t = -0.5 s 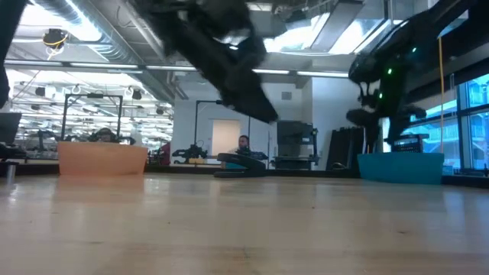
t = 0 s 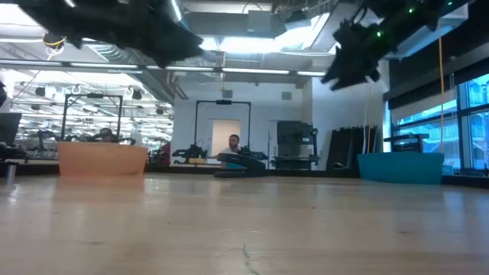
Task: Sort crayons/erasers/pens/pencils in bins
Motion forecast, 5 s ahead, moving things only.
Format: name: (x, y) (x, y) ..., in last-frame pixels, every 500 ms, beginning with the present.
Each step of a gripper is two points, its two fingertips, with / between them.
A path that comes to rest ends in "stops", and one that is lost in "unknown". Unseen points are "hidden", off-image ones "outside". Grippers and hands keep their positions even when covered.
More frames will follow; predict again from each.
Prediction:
robot's left gripper: (211, 59)/(210, 52) (165, 40)/(159, 31) (147, 23)/(144, 19) (138, 25)/(138, 25) (132, 20)/(132, 20) (131, 23)/(131, 23) (124, 22)/(124, 22) (129, 45)/(129, 45) (126, 76)/(124, 74) stops
robot's right gripper: (324, 86)/(334, 92) (290, 45)/(292, 53) outside (372, 10)/(372, 10) (388, 23)/(388, 23) (388, 44)/(387, 44) (386, 54)/(385, 55) (388, 58)/(386, 59) (378, 73)/(376, 74) stops

